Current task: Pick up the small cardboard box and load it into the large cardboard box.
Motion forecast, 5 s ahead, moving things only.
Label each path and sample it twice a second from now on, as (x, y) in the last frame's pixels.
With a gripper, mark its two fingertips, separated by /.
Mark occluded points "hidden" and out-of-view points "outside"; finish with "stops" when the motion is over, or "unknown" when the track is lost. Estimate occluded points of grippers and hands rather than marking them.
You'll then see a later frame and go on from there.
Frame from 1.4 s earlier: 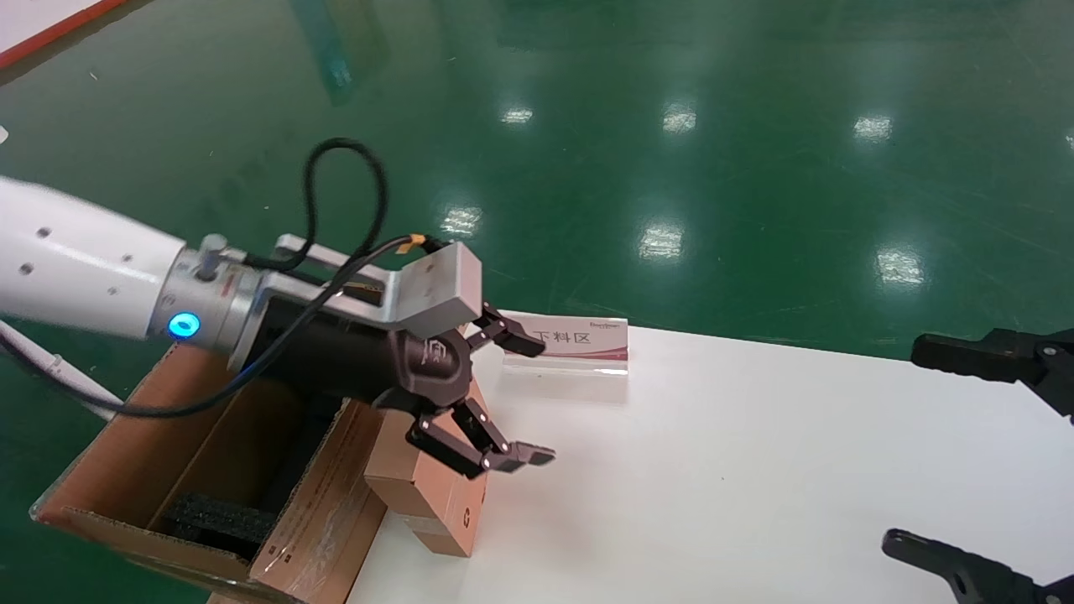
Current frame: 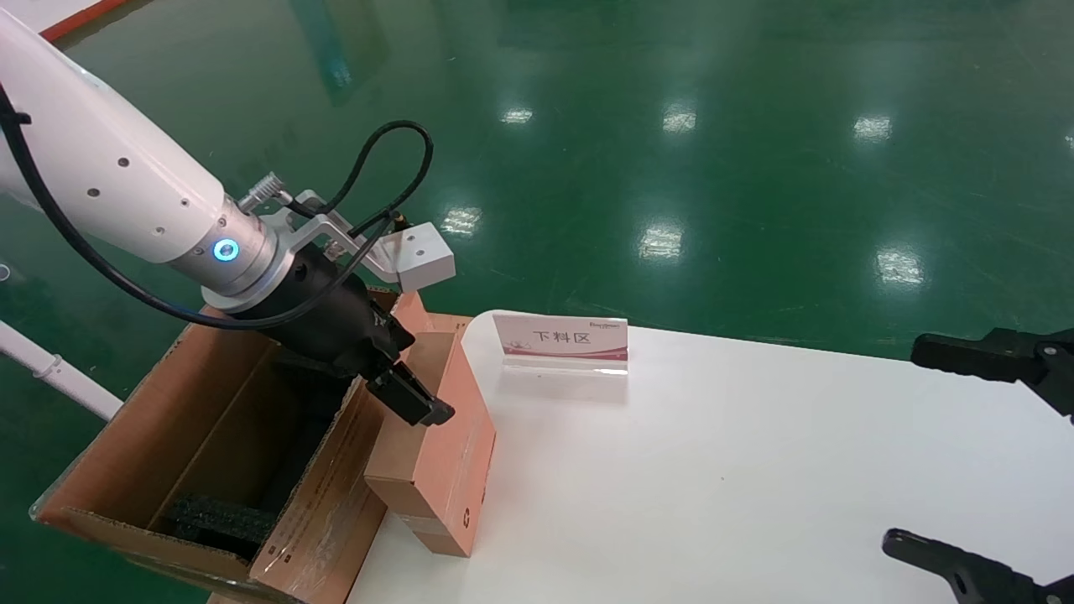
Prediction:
small cardboard box: (431, 441) (427, 441) (424, 441) (421, 440) (419, 443) (418, 446) (421, 438) (448, 347) (406, 168) (267, 166) (185, 275)
robot's left gripper: (448, 407)/(424, 347) (428, 424)/(404, 365) (423, 448)/(401, 387) (422, 454)/(401, 392) (422, 453)/(402, 393) (422, 447)/(407, 401) (421, 437)/(412, 411) (451, 341)/(439, 322) (403, 152)/(387, 137) (258, 144)/(240, 126) (189, 256)/(173, 240)
robot's right gripper: (895, 551)/(914, 348) (895, 551)/(914, 348) (895, 551)/(914, 348) (896, 550)/(915, 347) (895, 549)/(914, 348) (882, 528)/(900, 357) (862, 481)/(874, 385) (857, 443)/(861, 415) (857, 440)/(860, 417) (860, 473)/(871, 391) (878, 521)/(896, 361)

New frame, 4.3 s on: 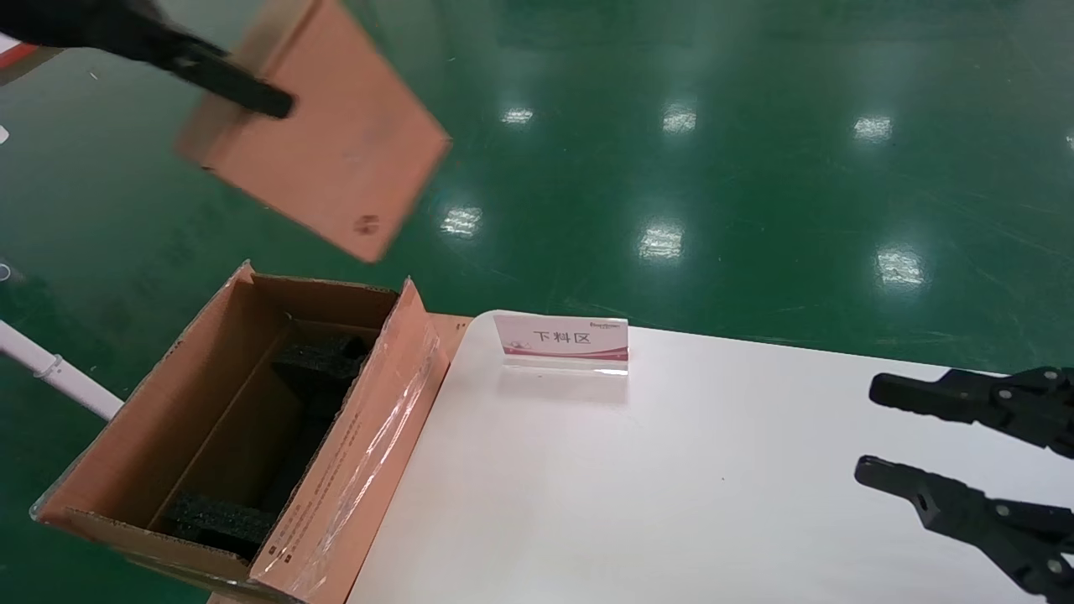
small cardboard box: (314, 121) (196, 233) (168, 339) (182, 363) (180, 377) (161, 375) (160, 369) (157, 369) (166, 383) (177, 393) (176, 394)
robot's left gripper: (311, 125)/(293, 108) (208, 211)/(192, 194) (183, 300)/(167, 286) (196, 331)/(178, 319) (191, 349)/(173, 337) (178, 347)/(159, 336) (173, 342)/(154, 331) (171, 346)/(154, 336) (175, 359)/(160, 350) (184, 373)/(169, 363) (183, 374)/(168, 365)
robot's right gripper: (858, 456)/(865, 403) (870, 502)/(885, 371) (890, 541)/(908, 351) (895, 550)/(914, 348) stops

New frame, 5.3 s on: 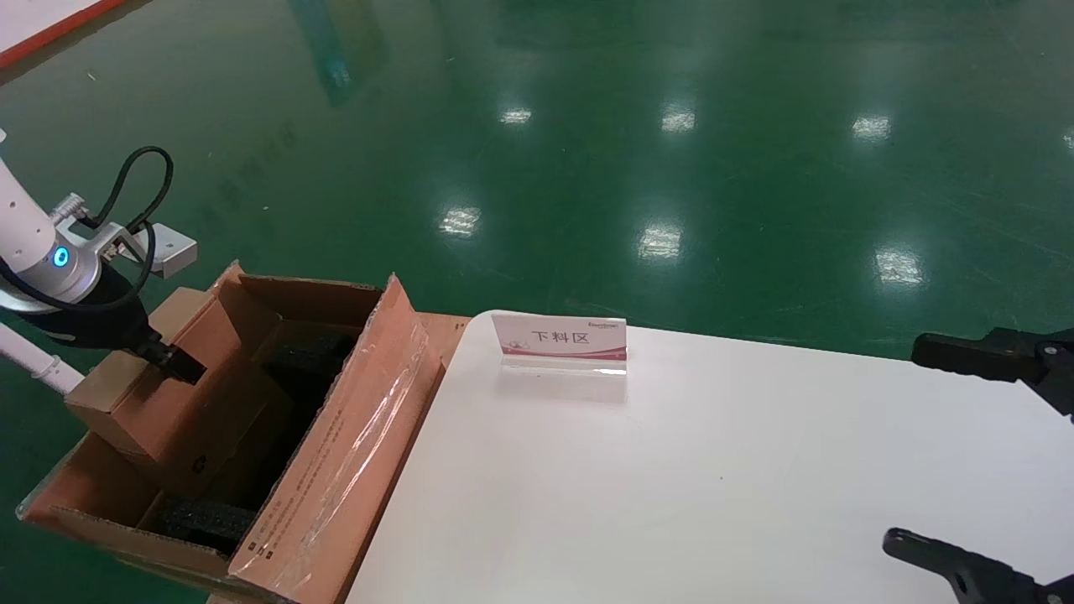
small cardboard box: (175, 394) (183, 383) (183, 396) (205, 410) (252, 447) (272, 465) stops
robot's left gripper: (186, 362)/(171, 353) (191, 360)/(177, 352) (190, 372)/(175, 363) (191, 374)/(170, 361) (208, 369)/(169, 343) (303, 304)/(257, 268) (372, 292)/(332, 246) (464, 341)/(436, 283) (564, 408)/(549, 331) (637, 467)/(632, 359) (639, 493)/(642, 346)

